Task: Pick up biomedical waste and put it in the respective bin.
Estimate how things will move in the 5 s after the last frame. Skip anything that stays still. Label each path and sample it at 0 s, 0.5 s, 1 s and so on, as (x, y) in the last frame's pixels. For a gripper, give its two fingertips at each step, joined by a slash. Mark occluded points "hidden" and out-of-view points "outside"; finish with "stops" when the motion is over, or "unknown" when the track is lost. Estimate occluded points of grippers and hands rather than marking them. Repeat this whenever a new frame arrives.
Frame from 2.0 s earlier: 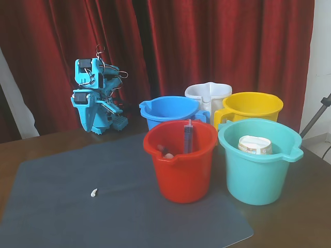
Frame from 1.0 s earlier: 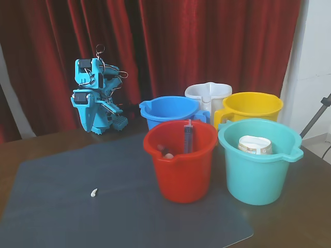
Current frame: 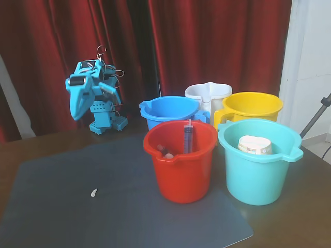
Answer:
gripper: (78, 121)/(77, 120) (71, 133)/(70, 133) (91, 168)/(91, 168) (92, 169)/(80, 172) (93, 183)/(79, 187) (95, 191)/(81, 196) (105, 186)/(92, 192) (104, 195)/(91, 200) (104, 196)/(92, 201) (100, 194)/(88, 200) (98, 184)/(86, 190)

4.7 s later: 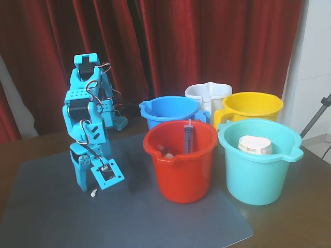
small white tooth-shaped piece: (94, 193) (94, 193) (94, 193) (94, 193) (94, 193) hidden (101, 193) (102, 194) (100, 174) (126, 128) (184, 80)
gripper: (100, 184)/(88, 190) (97, 186)/(85, 191) (97, 193)/(85, 198) (106, 192)/(93, 197) (106, 193)/(93, 197) (106, 195)/(101, 197) (107, 196)/(106, 196) (101, 199)/(100, 199) (94, 180)/(93, 180) (116, 130)/(115, 130) (182, 89)/(181, 89)

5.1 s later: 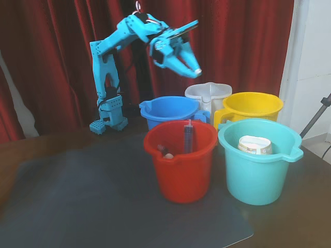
small white tooth-shaped piece: (198, 71) (241, 86) (246, 84) (249, 83) hidden hidden hidden hidden hidden hidden hidden
gripper: (199, 76)/(198, 76) (242, 87)/(241, 87) (249, 86)/(249, 86) (250, 84)/(249, 85) (244, 89)/(240, 93) (210, 22)/(210, 22) outside (90, 95)/(90, 95) (95, 134)/(95, 134) (90, 134)/(90, 134) (90, 134)/(90, 134)

